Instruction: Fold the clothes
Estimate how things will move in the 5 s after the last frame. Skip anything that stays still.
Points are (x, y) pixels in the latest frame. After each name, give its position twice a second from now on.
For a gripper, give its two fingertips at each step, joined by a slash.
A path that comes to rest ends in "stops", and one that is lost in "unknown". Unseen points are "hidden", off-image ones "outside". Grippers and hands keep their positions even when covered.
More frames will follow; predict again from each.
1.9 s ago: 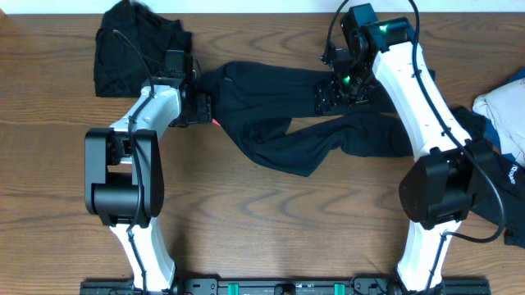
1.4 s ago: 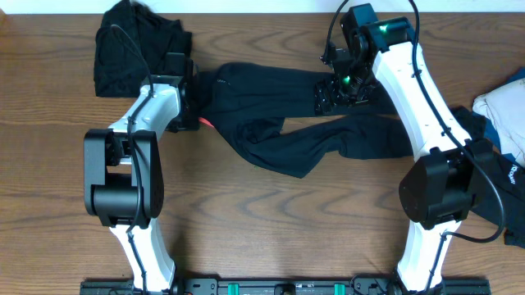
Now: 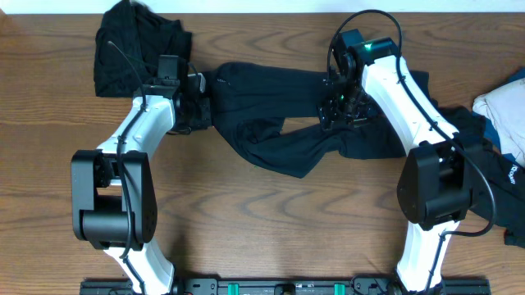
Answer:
dark leggings with red waistband: (302, 113) (302, 113) (302, 113) (302, 113) (302, 113) (302, 112) (300, 112) (291, 111) (289, 115) stops
robot's left gripper: (207, 120)/(207, 120) (205, 122)/(205, 122) (201, 117)/(202, 117) (201, 112)/(202, 112) (202, 110)/(203, 110) (202, 111)/(203, 111) (198, 120)/(198, 120) (176, 128)/(177, 128) stops
robot's right gripper: (323, 130)/(354, 125) (323, 130)/(354, 126) (323, 130)/(354, 126) (325, 144)/(355, 140) (321, 151)/(351, 147) (328, 155)/(359, 153) (342, 137)/(373, 140) (365, 124)/(395, 129) (370, 131)/(399, 135) (353, 146)/(382, 152) (335, 149)/(364, 150)

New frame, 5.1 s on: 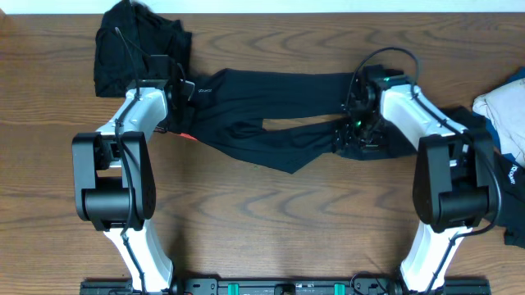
dark leggings with red waistband: (289, 116) (287, 113) (276, 108) (274, 109) (275, 110) (275, 110) (275, 110) (275, 110) (275, 109) (276, 108) (291, 104)
robot's left gripper: (176, 127)/(180, 128) (176, 129)/(180, 130) (179, 137)/(180, 137) (194, 148)/(197, 149) (233, 146)/(238, 148) (216, 144)/(217, 144) (165, 151)/(187, 140) (160, 153)/(182, 141) (160, 153)/(182, 141) (163, 154)/(184, 144) (197, 151)/(213, 145)
robot's right gripper: (336, 150)/(364, 150) (361, 147)/(365, 146) (364, 105)/(368, 105) (368, 65)/(397, 64) (368, 87)/(392, 85) (300, 115)/(319, 104) (262, 148)/(276, 127) (252, 152)/(265, 130) (253, 144)/(256, 136) (255, 136)/(255, 136) (255, 92)/(255, 92)

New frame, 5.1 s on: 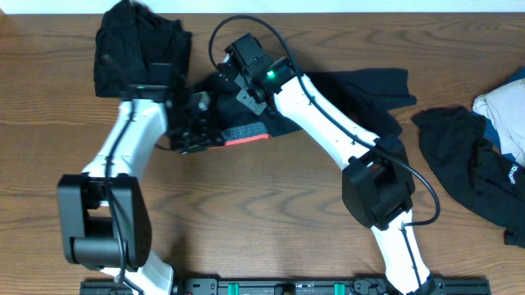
dark leggings with red waistband: (296, 103) (305, 101) (307, 99) (307, 99) (307, 99) (307, 100) (303, 104) (274, 117) (256, 128) (246, 138) (224, 149)
robot's left gripper: (210, 147)/(226, 143) (249, 120)/(264, 117) (256, 120)/(266, 117) (268, 106)/(269, 105) (270, 105)/(271, 105) (266, 117)/(267, 117) (241, 139)/(241, 138) (191, 162)/(191, 161) (167, 171)/(168, 170) (141, 178)/(141, 177) (119, 188)/(119, 187)
robot's right gripper: (258, 89)/(258, 89) (271, 81)/(271, 81) (271, 81)/(271, 81) (271, 82)/(271, 82) (275, 85)/(275, 85) (277, 84)/(277, 84) (277, 89)/(277, 89) (288, 96)/(306, 81) (314, 110)/(346, 96) (340, 116)/(376, 118) (332, 136)/(364, 141)

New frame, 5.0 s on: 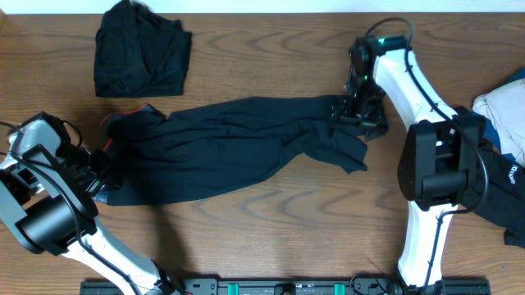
dark leggings with red waistband: (224, 149) (225, 149) (234, 149) (234, 151) (234, 152) (234, 152) (238, 152) (250, 150) (262, 148) stops
robot's left gripper: (119, 188)/(119, 187) (118, 189)/(118, 188) (116, 189)/(116, 189) (111, 195)/(112, 194) (91, 176)/(99, 169) (95, 170)/(102, 162) (95, 169)/(102, 161) (107, 155)/(115, 149) (143, 125)/(151, 121) (165, 107)/(176, 103) (160, 127)/(173, 121)
robot's right gripper: (332, 136)/(364, 141) (339, 156)/(345, 157) (368, 157)/(373, 158) (390, 146)/(405, 149) (347, 109)/(367, 109) (349, 104)/(349, 104) (351, 113)/(351, 113) (375, 109)/(375, 109) (401, 106)/(401, 106) (402, 109)/(410, 109) (378, 94)/(407, 96)

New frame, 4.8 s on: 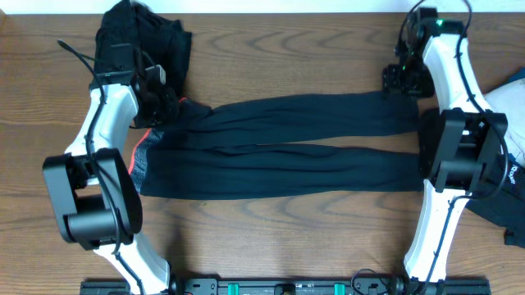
dark leggings with red waistband: (264, 148) (264, 148) (264, 148) (265, 148) (264, 143) (261, 141) (258, 140) stops
robot's left gripper: (168, 120)/(179, 116) (149, 136)/(164, 124) (158, 133)/(174, 118) (172, 119)/(173, 118) (169, 95)/(170, 94) (137, 120)/(160, 100) (148, 147)/(173, 131) (125, 171)/(150, 151) (107, 180)/(134, 158) (119, 187)/(145, 163) (129, 188)/(154, 165)
robot's right gripper: (384, 94)/(412, 95) (368, 96)/(397, 97) (359, 97)/(387, 97) (358, 98)/(386, 98) (358, 98)/(386, 98) (359, 98)/(386, 98) (350, 112)/(380, 111) (375, 106)/(413, 107) (380, 124)/(425, 133) (375, 164)/(414, 182) (384, 167)/(421, 192)

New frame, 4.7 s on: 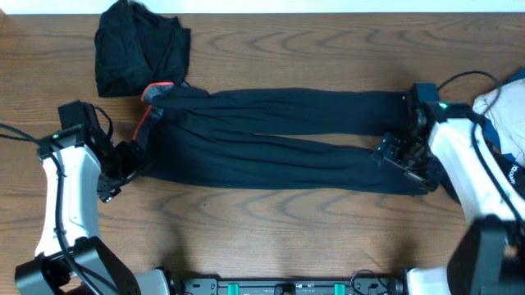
robot's left gripper: (121, 189)/(148, 166) (131, 184)/(155, 161) (139, 183)/(160, 160) (140, 174)/(159, 151) (144, 181)/(162, 157) (147, 170)/(156, 158) (148, 169)/(155, 159) (148, 169)/(156, 159) (148, 169)/(155, 160) (152, 167)/(153, 166) (154, 179)/(154, 179)
robot's right gripper: (382, 162)/(420, 183) (377, 177)/(411, 201) (372, 182)/(405, 207) (372, 181)/(405, 206) (372, 181)/(405, 206) (379, 186)/(411, 214) (397, 180)/(425, 212) (399, 171)/(423, 202) (399, 174)/(418, 198) (407, 184)/(411, 189) (408, 196)/(408, 196)

